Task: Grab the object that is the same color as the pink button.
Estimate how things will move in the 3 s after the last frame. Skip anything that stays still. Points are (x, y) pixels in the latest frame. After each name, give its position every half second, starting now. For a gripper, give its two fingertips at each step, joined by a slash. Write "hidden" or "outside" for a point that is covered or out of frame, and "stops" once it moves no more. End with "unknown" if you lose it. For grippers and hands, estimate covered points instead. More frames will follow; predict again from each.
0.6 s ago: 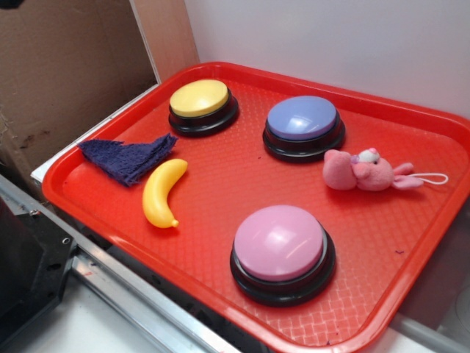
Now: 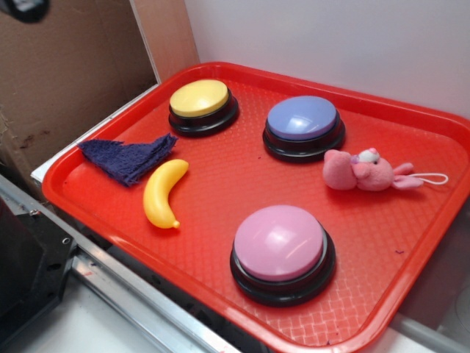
pink plush bunny: (366, 171) (366, 171) (366, 171) (366, 171) (366, 171) (358, 168) (343, 157)
robot's right gripper: (8, 2)/(41, 17) (151, 7)/(179, 43) (294, 64)/(310, 107) (355, 120)/(359, 164) (362, 150)/(367, 197) (359, 161)/(363, 187) (320, 114)/(333, 133)

